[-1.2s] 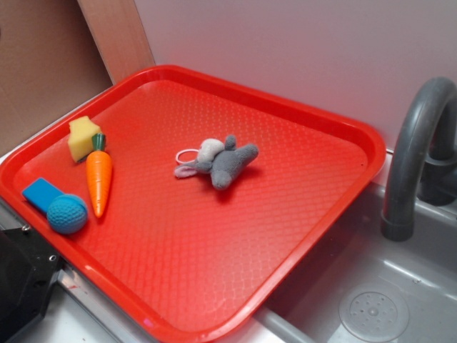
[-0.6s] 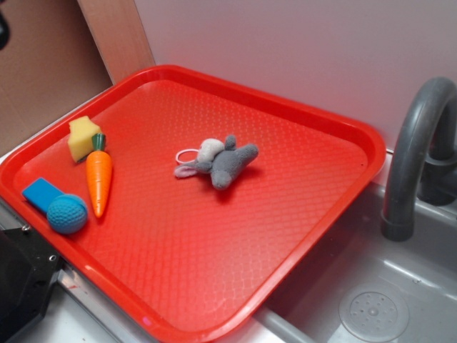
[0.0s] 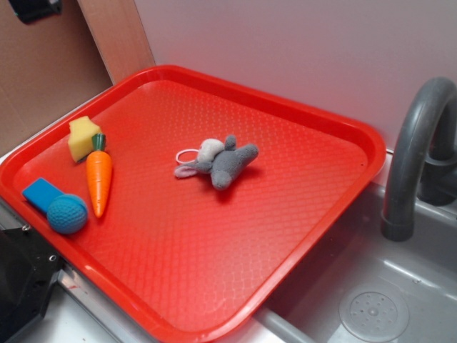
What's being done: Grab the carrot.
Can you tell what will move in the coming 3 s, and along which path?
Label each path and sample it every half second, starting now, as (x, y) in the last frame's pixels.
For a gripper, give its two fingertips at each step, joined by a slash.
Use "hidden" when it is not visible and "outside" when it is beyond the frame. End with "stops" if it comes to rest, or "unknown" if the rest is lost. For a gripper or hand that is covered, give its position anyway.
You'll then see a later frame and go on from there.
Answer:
orange toy carrot: (99, 174) (100, 173) (103, 173) (106, 172) (109, 171) (93, 127) (77, 82)
robot's right gripper: outside/(52, 17) outside/(50, 12) (42, 99)/(97, 78) (77, 152)/(130, 140) (97, 180)/(141, 175) (107, 183)/(140, 179) (86, 111)/(122, 101)

